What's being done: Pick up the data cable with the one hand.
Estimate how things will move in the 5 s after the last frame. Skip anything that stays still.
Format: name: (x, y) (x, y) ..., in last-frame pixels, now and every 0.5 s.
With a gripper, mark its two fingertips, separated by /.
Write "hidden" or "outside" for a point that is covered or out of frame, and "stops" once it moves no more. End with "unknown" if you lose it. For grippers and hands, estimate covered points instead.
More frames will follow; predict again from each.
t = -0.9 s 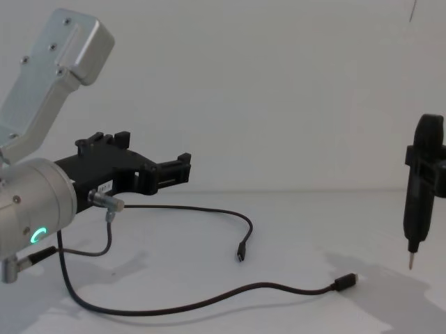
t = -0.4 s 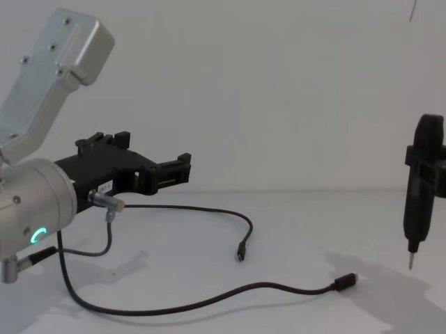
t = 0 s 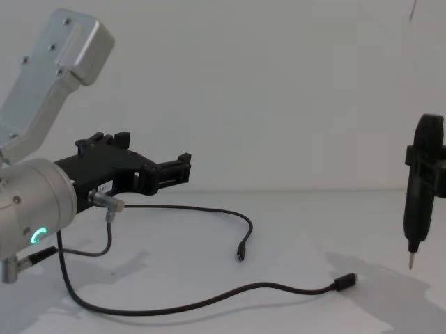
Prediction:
black voltage tester pen: (422, 183) (422, 183) (422, 183) (422, 183) (422, 183) (422, 183) (422, 183) (422, 183) (422, 183) (422, 183) (423, 170)
left gripper: (186, 161)/(124, 138) (192, 162)/(131, 139) (212, 169)/(157, 143) (239, 195)/(193, 164) (260, 234)/(222, 199) (274, 260)/(236, 226) (283, 280)/(245, 247) (290, 294)/(249, 261) (288, 299)/(257, 273) (277, 294)/(265, 281) (274, 284)/(269, 277)
right gripper: (438, 180)/(409, 155) (438, 180)/(409, 155) (438, 180)/(409, 155) (438, 180)/(409, 155) (438, 180)/(409, 155) (438, 180)/(409, 155) (438, 180)/(409, 155) (438, 180)/(409, 155) (438, 180)/(409, 155) (438, 180)/(409, 155) (440, 164)/(412, 142)

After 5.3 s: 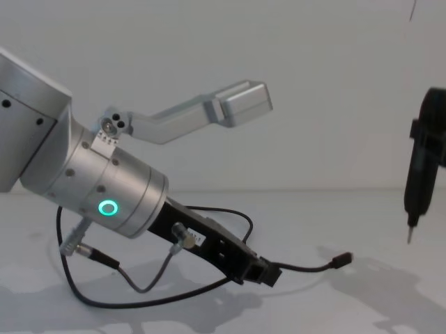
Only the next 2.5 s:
black data cable: (188, 260) (191, 251) (192, 247) stops
black voltage tester pen: (425, 157) (426, 126) (422, 128) (413, 140) (402, 143) (396, 143)
left gripper: (277, 278)/(271, 271) (277, 261)/(271, 254) (275, 254)/(270, 247) stops
right gripper: (442, 148)/(414, 129) (436, 106)/(418, 95) (428, 101)/(415, 96) (418, 111)/(406, 107) (406, 113)/(394, 111) (400, 114)/(389, 111)

